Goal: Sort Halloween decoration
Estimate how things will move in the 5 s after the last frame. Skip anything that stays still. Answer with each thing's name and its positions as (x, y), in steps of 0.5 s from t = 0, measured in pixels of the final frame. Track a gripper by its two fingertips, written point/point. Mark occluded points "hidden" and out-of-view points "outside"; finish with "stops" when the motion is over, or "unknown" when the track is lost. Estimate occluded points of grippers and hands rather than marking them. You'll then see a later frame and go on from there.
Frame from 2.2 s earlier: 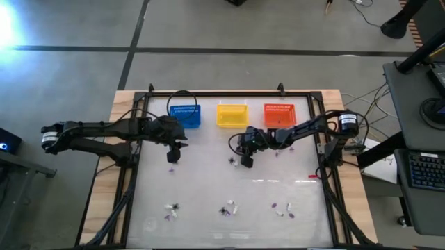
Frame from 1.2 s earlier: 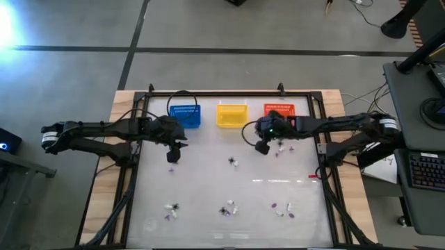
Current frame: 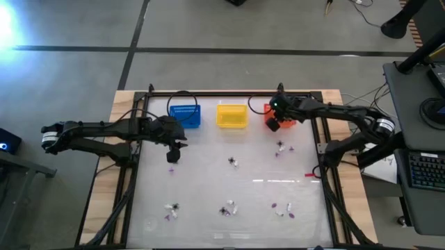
robot's left gripper: (187, 141)/(187, 145) (187, 141)/(187, 145) (185, 152)/(185, 157) (180, 173)/(180, 178) (178, 188)/(179, 194) (179, 201)/(180, 207) (175, 202)/(176, 208) (174, 203)/(175, 208) (174, 204)/(174, 206) (174, 206)/(174, 206) (177, 199)/(177, 199)
robot's right gripper: (276, 113)/(277, 113) (275, 113)/(277, 110) (274, 110)/(277, 108) (274, 110)/(277, 108) (274, 111)/(277, 108) (271, 114)/(275, 112) (268, 119)/(272, 116) stops

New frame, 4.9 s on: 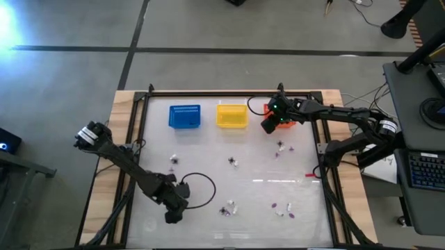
robot's left gripper: (177, 203)/(177, 203) (177, 181)/(177, 181) (181, 158)/(181, 158) (181, 135)/(181, 135) (180, 119)/(180, 119) (180, 117)/(180, 117) (181, 116)/(182, 119) (180, 119)/(182, 122) (185, 127)/(186, 131) stops
robot's right gripper: (268, 119)/(271, 116) (269, 121)/(272, 118) (266, 129)/(269, 126) (263, 141)/(265, 137) (262, 147)/(264, 144) (262, 148)/(264, 144) (262, 147)/(264, 144) (261, 147)/(263, 143) (258, 150)/(260, 147) (248, 175)/(249, 170) (236, 191)/(235, 186)

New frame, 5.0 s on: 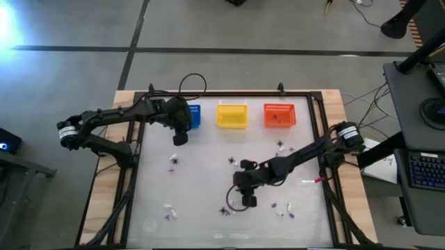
white decoration: (230, 202) (230, 202) (230, 202) (230, 202) (230, 201) hidden hidden hidden hidden hidden (238, 121)
robot's left gripper: (189, 127)/(189, 130) (188, 127)/(189, 131) (188, 128)/(189, 132) (188, 129)/(189, 132) (188, 129)/(189, 132) (188, 129)/(189, 132) (187, 130)/(187, 134) (187, 131)/(188, 135) (187, 131)/(188, 135) (187, 131)/(188, 135) (181, 146)/(182, 150)
robot's right gripper: (236, 191)/(235, 186) (232, 204)/(232, 199) (230, 204)/(230, 199) (231, 205)/(232, 200) (231, 203)/(231, 203) (231, 176)/(231, 175) (230, 141)/(230, 141) (235, 122)/(235, 121) (236, 117)/(238, 115) (237, 118)/(240, 114) (249, 127)/(252, 123)

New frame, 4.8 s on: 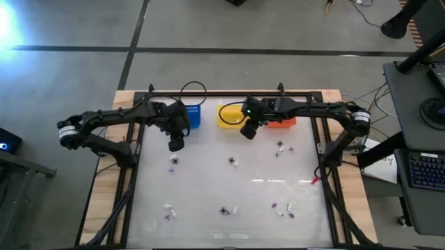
white decoration: (167, 206) (167, 206) (167, 206) (167, 206) hidden hidden hidden hidden hidden hidden (205, 139)
robot's left gripper: (182, 135)/(183, 139) (182, 151)/(182, 155) (175, 163)/(175, 166) (168, 185)/(169, 189) (166, 200)/(166, 204) (166, 203)/(166, 208) (165, 205)/(165, 208) (165, 208)/(165, 208) (176, 193)/(176, 193) (189, 168)/(189, 168) (205, 134)/(205, 134)
robot's right gripper: (247, 123)/(250, 119) (249, 132)/(251, 127) (253, 138)/(255, 134) (256, 142)/(259, 137) (254, 152)/(256, 147) (253, 161)/(256, 156) stops

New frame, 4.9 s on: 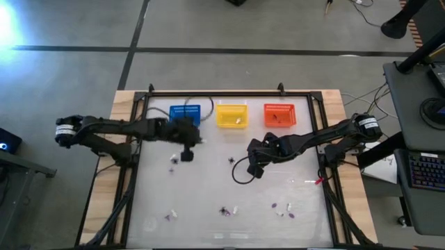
white decoration: (203, 141) (213, 129) (223, 117) (229, 115) (236, 114) stops
robot's left gripper: (203, 140)/(203, 141) (211, 118)/(211, 118) (223, 117)/(223, 117) (225, 113)/(225, 116) (215, 124)/(215, 128) (209, 146)/(208, 150) (207, 162)/(205, 166) (203, 177)/(201, 182) (197, 179)/(196, 185) stops
robot's right gripper: (252, 158)/(255, 153) (250, 159)/(253, 154) (250, 159)/(253, 154) (251, 159)/(253, 154) (257, 160)/(259, 155) (263, 166)/(267, 162) (272, 188)/(276, 184) (275, 199)/(278, 194) (277, 208)/(278, 202) stops

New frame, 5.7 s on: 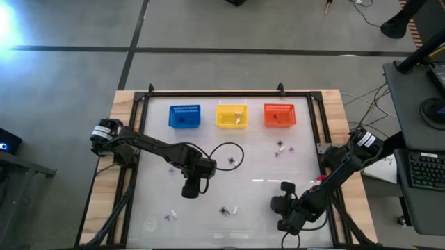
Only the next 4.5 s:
purple oval decoration: hidden (272, 203) (264, 181) (265, 159) hidden hidden hidden hidden hidden hidden
robot's left gripper: (197, 179)/(196, 184) (197, 179)/(196, 184) (197, 179)/(196, 184) (194, 179)/(193, 184) (193, 177)/(192, 182) (193, 174)/(192, 179) (192, 174)/(191, 179) (190, 173)/(190, 179) stops
robot's right gripper: (274, 207)/(274, 207) (272, 203)/(272, 203) (266, 182)/(266, 182) (266, 160)/(266, 160) (271, 133)/(271, 133) (278, 117)/(278, 117) (278, 115)/(279, 115) (279, 116)/(279, 116) (278, 118)/(278, 118) (280, 115)/(282, 113)

